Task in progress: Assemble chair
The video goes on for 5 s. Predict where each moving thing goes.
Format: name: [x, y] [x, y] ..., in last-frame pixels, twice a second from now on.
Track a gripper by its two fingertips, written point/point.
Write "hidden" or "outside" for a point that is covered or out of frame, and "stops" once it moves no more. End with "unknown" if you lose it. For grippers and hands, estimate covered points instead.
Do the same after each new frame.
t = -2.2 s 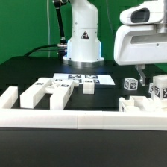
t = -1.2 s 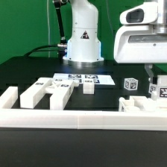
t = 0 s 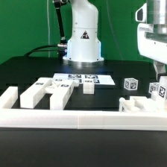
gripper: [163, 82]/outside [161, 81]/outside [156, 81]/outside [154, 83]/outside [152, 85]/outside [161, 85]/outside [160, 84]/outside [162, 84]/outside [164, 84]/outside [162, 83]/outside [160, 82]/outside

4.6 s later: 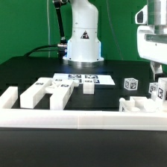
gripper: [161, 82]/outside [160, 83]/outside [156, 84]/outside [154, 86]/outside [159, 86]/outside [160, 86]/outside [159, 85]/outside [163, 85]/outside [161, 83]/outside [156, 83]/outside [153, 84]/outside

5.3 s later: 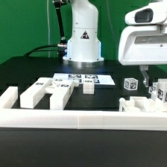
gripper: [153, 86]/outside [155, 87]/outside [160, 86]/outside [158, 86]/outside [161, 85]/outside [163, 85]/outside [158, 83]/outside [155, 84]/outside [150, 85]/outside [151, 87]/outside [159, 86]/outside

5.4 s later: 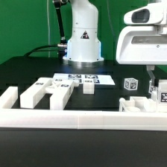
gripper: [159, 86]/outside [159, 86]/outside [161, 85]/outside [163, 85]/outside [158, 83]/outside [153, 84]/outside [152, 86]/outside [152, 88]/outside [160, 87]/outside [159, 87]/outside [161, 86]/outside

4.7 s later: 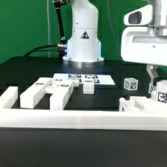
white chair leg with tags: [164, 94] [164, 94] [164, 94] [164, 94] [164, 94] [164, 94] [163, 94] [161, 94] [158, 94] [156, 94] [156, 94]
white chair seat: [147, 108] [147, 108] [147, 108] [147, 108] [147, 108] [147, 108] [147, 107] [146, 107] [143, 107] [142, 107] [142, 107]
gripper: [159, 87]/outside [162, 86]/outside [158, 85]/outside [154, 85]/outside [151, 86]/outside [151, 87]/outside [157, 87]/outside [157, 87]/outside [147, 85]/[164, 88] [140, 76]/outside [136, 72]/outside

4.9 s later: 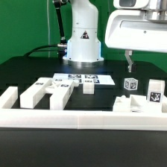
gripper: [137, 72]/outside [137, 71]/outside [99, 66]/[129, 68] [95, 69]/[125, 71] [82, 75]/[108, 77] [82, 76]/[108, 78] [79, 79]/[104, 81] [79, 79]/[103, 80] [78, 79]/[102, 79] [79, 80]/[102, 81] [78, 84]/[101, 83]

